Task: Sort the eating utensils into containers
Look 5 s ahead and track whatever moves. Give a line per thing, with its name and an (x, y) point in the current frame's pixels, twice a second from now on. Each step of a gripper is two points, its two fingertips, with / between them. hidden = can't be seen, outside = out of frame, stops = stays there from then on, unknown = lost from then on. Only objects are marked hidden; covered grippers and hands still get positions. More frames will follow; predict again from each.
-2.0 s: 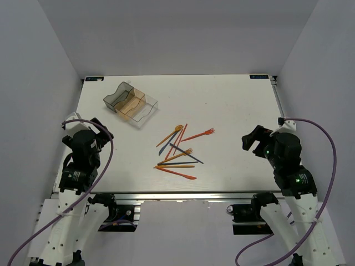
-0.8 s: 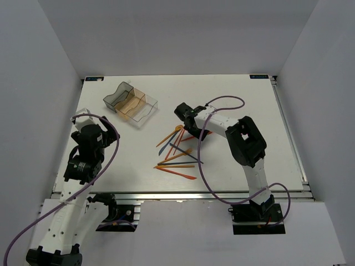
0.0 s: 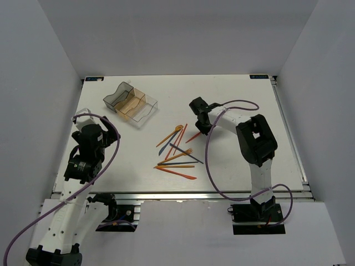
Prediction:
red plastic fork: (200, 133) (202, 124) (186, 125) (166, 133) hidden hidden hidden hidden hidden (133, 95) (136, 95)
robot's left gripper: (95, 137)/(113, 128) (102, 132)/(120, 125) (136, 111)/(149, 108) (144, 117)/(155, 116) (148, 117)/(150, 117) (137, 109)/(137, 109) (108, 77)/(108, 77) (108, 73)/(108, 73) (126, 83)/(126, 83) (128, 81)/(128, 81) (137, 77)/(137, 77)
robot's right gripper: (203, 131)/(203, 131) (204, 121)/(204, 121) (172, 125)/(172, 125) (157, 128)/(157, 128) (153, 134)/(153, 134) (155, 133)/(168, 126) (193, 126)/(209, 122) (200, 132)/(216, 128) (201, 132)/(216, 129) stops

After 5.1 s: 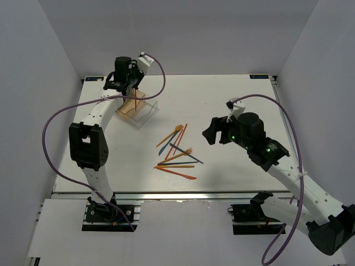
red plastic fork: (136, 95) (144, 102) (145, 107) stops
robot's left gripper: (137, 77)/(137, 77) (151, 86)/(151, 86) (150, 95)/(151, 97) (143, 84)/(155, 94) (112, 78)/(133, 76) (114, 128)/(133, 126) (145, 109)/(159, 111) (170, 124)/(175, 127) (169, 127)/(175, 131) (169, 131)/(173, 134) (171, 132)/(171, 132)
robot's right gripper: (203, 132)/(219, 128) (205, 136)/(221, 131) (205, 136)/(221, 131) (203, 135)/(219, 132) (192, 137)/(204, 137) (178, 129)/(188, 132) (200, 128)/(210, 134) (227, 125)/(238, 129) (225, 132)/(237, 135) stops

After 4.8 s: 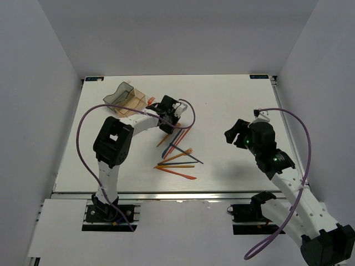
orange plastic fork: (169, 134) (168, 131) (152, 95) (145, 92) (144, 102) (142, 107) stops
robot's left gripper: (171, 132)/(172, 133) (170, 128)/(170, 128) (156, 82)/(156, 82) (147, 92)/(147, 92) (145, 102)/(145, 102) (143, 102)/(146, 103) (140, 91)/(153, 99) (176, 117)/(185, 127) (179, 148)/(183, 154) (178, 155)/(181, 158) (178, 154)/(180, 156)
robot's right gripper: (226, 132)/(238, 135) (227, 132)/(239, 135) (227, 132)/(240, 135) (227, 134)/(240, 136) (226, 134)/(239, 136) (226, 134)/(239, 136) (224, 134)/(240, 136) (222, 135)/(238, 137) (216, 145)/(230, 146) stops

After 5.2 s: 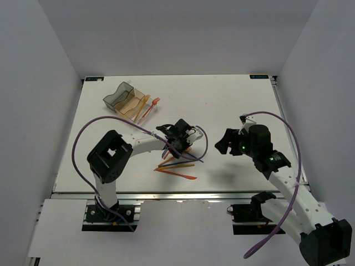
orange plastic fork: (176, 156) (174, 148) (168, 141) hidden hidden (144, 91) (145, 100) (145, 106) stops
dark blue chopstick: (187, 152) (188, 146) (188, 144) (186, 149) stops
robot's left gripper: (178, 154)/(179, 155) (176, 145)/(176, 145) (169, 139)/(169, 140) (157, 127)/(158, 128) (145, 95)/(146, 96) (146, 88)/(146, 88) (147, 96)/(147, 96) (147, 103)/(147, 104) (144, 103)/(148, 106) (141, 89)/(155, 97) (103, 104)/(124, 99)
robot's right gripper: (216, 145)/(228, 144) (215, 145)/(228, 144) (215, 145)/(228, 144) (215, 144)/(228, 144) (215, 144)/(227, 143) (215, 145)/(227, 144) (215, 145)/(227, 143) (215, 145)/(227, 143) (215, 145)/(227, 143) (210, 146)/(222, 145) (180, 154)/(187, 147)

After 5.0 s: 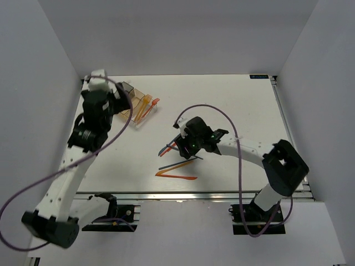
dark blue chopstick: (185, 152) (183, 152) (180, 145) (177, 134) (171, 141) (165, 137) (150, 109) (139, 102) (130, 98) (131, 104) (132, 104)
robot's left gripper: (105, 98)/(126, 94) (107, 132)/(127, 129) (117, 131)/(135, 130) (153, 124)/(162, 127) (163, 126)/(168, 129) (168, 123)/(168, 123) (149, 89)/(149, 89) (131, 72)/(131, 72) (136, 79)/(136, 79) (135, 90)/(138, 92) (123, 74)/(140, 79)
robot's right gripper: (181, 154)/(188, 147) (178, 153)/(180, 150) (180, 150)/(180, 150) (173, 133)/(173, 133) (169, 137)/(169, 137) (165, 138)/(165, 138) (184, 130)/(196, 126) (195, 145)/(207, 140) (195, 147)/(208, 142) (195, 147)/(208, 142) (189, 149)/(203, 143)

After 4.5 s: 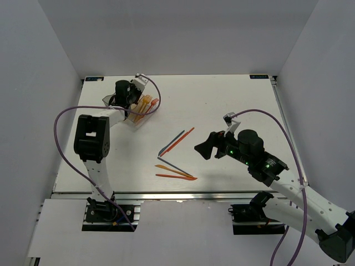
dark blue chopstick: (175, 167) (175, 167) (175, 167) (175, 167) (178, 159) (178, 148) (171, 133) (169, 130) (143, 94) (130, 93) (131, 102)
robot's left gripper: (135, 90)/(138, 92) (123, 74)/(140, 79) (106, 85)/(124, 79) (109, 124)/(127, 120) (111, 122)/(129, 118) (138, 117)/(149, 115) (164, 118)/(170, 120) (168, 113)/(168, 113) (136, 72)/(136, 72) (132, 77)/(132, 77) (133, 91)/(133, 91)
robot's right gripper: (195, 147)/(208, 142) (189, 149)/(203, 143) (168, 160)/(174, 154) (169, 165)/(172, 161) (173, 160)/(173, 160) (174, 135)/(174, 135) (168, 127)/(168, 127) (164, 130)/(173, 125) (191, 129)/(204, 126) (195, 138)/(208, 132) (195, 138)/(208, 132)

